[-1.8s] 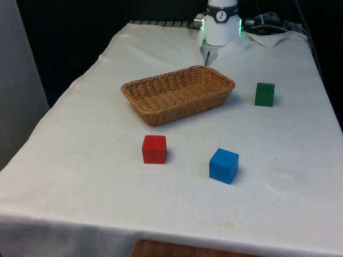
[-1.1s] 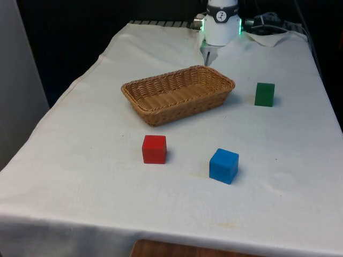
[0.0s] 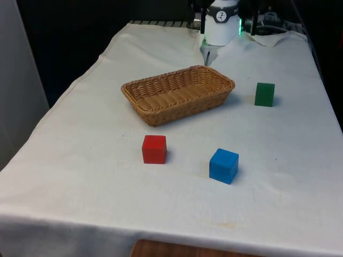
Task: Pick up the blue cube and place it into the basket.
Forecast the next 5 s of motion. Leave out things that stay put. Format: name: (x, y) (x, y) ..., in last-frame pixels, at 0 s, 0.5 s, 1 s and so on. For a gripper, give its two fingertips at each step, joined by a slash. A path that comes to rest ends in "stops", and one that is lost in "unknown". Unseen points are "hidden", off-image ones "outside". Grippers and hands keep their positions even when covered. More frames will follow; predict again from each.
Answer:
black two-finger gripper: (202, 34)/(253, 35) (202, 44)/(252, 47) (203, 63)/(253, 65) (208, 88)/(258, 89) (211, 105)/(261, 106) (214, 121)/(263, 123) (214, 133)/(262, 136) (212, 142)/(258, 148) (211, 149)/(256, 156) (210, 156)/(253, 163) (201, 161)/(243, 169)

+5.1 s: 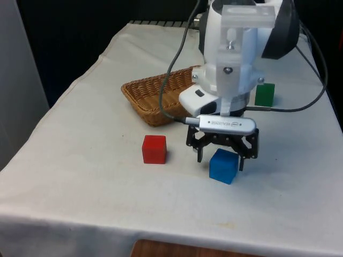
blue cube: (224, 166) (218, 166) (214, 165) (212, 153) (211, 133) (210, 113) (211, 95) (211, 90) (215, 89) (210, 81) (200, 72)
black two-finger gripper: (199, 162)/(241, 170) (198, 167)/(232, 175) (199, 170)/(226, 177) (199, 160)/(225, 166) (197, 140)/(224, 146) (196, 120)/(224, 126) (196, 103)/(225, 108) (197, 99)/(225, 103) (202, 98)/(230, 101) (196, 90)/(223, 93) (188, 81)/(213, 83)

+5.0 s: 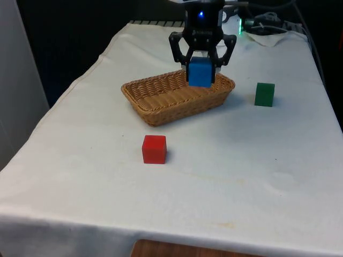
blue cube: (200, 72) (192, 69) (188, 67) (184, 65) (180, 65) (177, 70) (174, 75) (172, 84) (171, 90) stops
black two-finger gripper: (188, 81)/(213, 83) (181, 78)/(205, 80) (176, 76)/(199, 77) (173, 74)/(195, 75) (170, 74)/(191, 74) (167, 78)/(187, 78) (164, 83)/(184, 83) (163, 91)/(183, 90) (162, 96)/(182, 96) (162, 96)/(182, 96) (159, 94)/(186, 94)

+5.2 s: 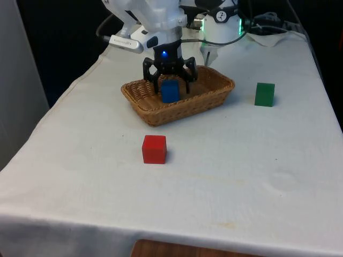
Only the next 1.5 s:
black two-finger gripper: (157, 93)/(188, 93) (155, 86)/(188, 86) (155, 81)/(189, 80) (154, 77)/(191, 74)

